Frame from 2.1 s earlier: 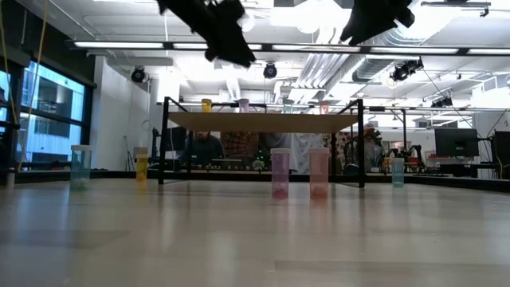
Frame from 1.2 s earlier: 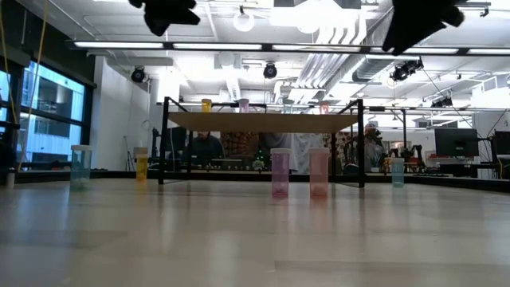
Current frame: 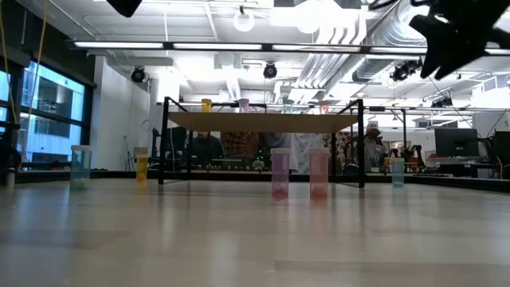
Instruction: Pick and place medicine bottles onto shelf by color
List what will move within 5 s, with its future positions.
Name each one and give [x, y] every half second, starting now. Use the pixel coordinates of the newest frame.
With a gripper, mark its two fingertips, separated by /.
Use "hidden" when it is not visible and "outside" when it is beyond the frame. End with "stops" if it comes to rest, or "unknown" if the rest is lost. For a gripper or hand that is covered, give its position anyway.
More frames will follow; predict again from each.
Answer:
robot's left gripper: outside outside [142, 9]/outside [138, 14]/outside stops
robot's right gripper: [422, 78]/[435, 79] [421, 95]/[435, 98] [414, 106]/[427, 107] [405, 111]/[418, 113] [402, 111]/[415, 114] [401, 126]/[416, 127] [406, 138]/[421, 138] [409, 131]/[425, 130] [398, 142]/[413, 145] [394, 148]/[410, 150] [391, 154]/[407, 156]

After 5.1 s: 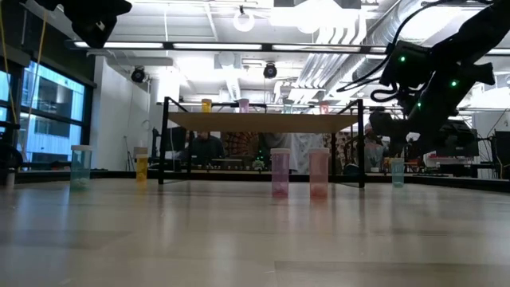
blue medicine bottle: [398, 172] [399, 172] [400, 172] [399, 170] [398, 165] [395, 150] [393, 133] [385, 103] [366, 80] [338, 77] [310, 84]
robot's right gripper: [390, 156]/[406, 158] [391, 162]/[407, 163] [395, 162]/[403, 163] [394, 163]/[402, 164] [392, 154]/[401, 154] [390, 140]/[398, 141] [389, 120]/[397, 122] [380, 96]/[387, 99] [365, 56]/[372, 59] [333, 60]/[340, 62] [304, 75]/[310, 77]

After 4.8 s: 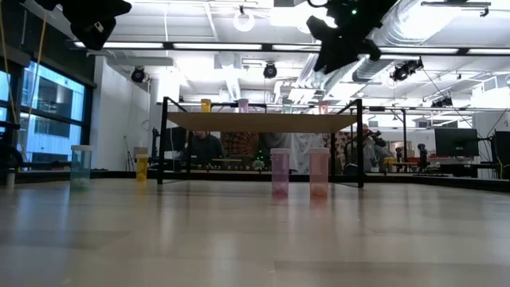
blue medicine bottle: [320, 81] [296, 88] [289, 96] [289, 100] [289, 104] stops
robot's right gripper: [315, 72]/[321, 74] [292, 79]/[298, 81] [287, 88]/[293, 89] [285, 96]/[290, 97] [286, 96]/[292, 98] [285, 97]/[291, 98] [286, 97]/[292, 98] [286, 97]/[294, 99] [285, 97]/[294, 99] [283, 94]/[293, 97] [281, 91]/[292, 94]

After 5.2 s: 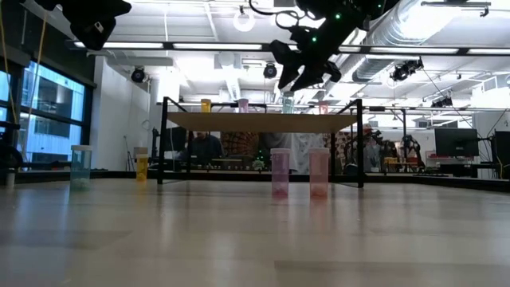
robot's left gripper: [136, 11]/outside [137, 11]/outside [142, 19]/outside [127, 35]/[119, 14] [130, 48]/[125, 29] [121, 42]/[111, 17] outside outside outside outside outside
robot's right gripper: [280, 89]/[291, 92] [287, 64]/[298, 68] [303, 38]/[314, 43] [313, 18]/[322, 25] [320, 9]/[330, 17] [328, 16]/[338, 23] [328, 16]/[339, 23] [328, 16]/[339, 24] [328, 17]/[339, 24] [328, 17]/[339, 24] [329, 28]/[340, 34]

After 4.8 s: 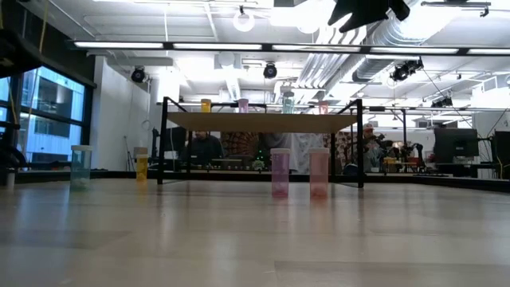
purple medicine bottle: hidden hidden hidden hidden hidden hidden hidden hidden [112, 82] [164, 69] [214, 48]
robot's left gripper: outside outside outside outside outside outside outside outside [87, 99]/[76, 92] [173, 62]/[170, 55] [212, 40]/[213, 37]
robot's right gripper: [329, 26]/[340, 32] [330, 28]/[341, 34] [330, 28]/[341, 34] [330, 28]/[341, 34] [329, 27]/[340, 34] [328, 25]/[339, 32] [328, 25]/[339, 32] [325, 13]/[336, 20] stops

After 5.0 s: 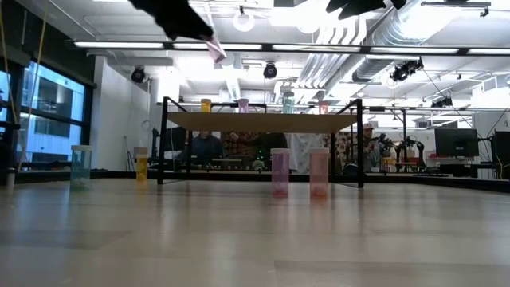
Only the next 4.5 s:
purple medicine bottle: [214, 48] [234, 61] [238, 77] [241, 92] [241, 98] [241, 103] stops
robot's left gripper: [212, 40]/[213, 37] [231, 54]/[233, 52] [240, 80]/[241, 78] [240, 85]/[241, 83] [240, 94]/[240, 92] stops

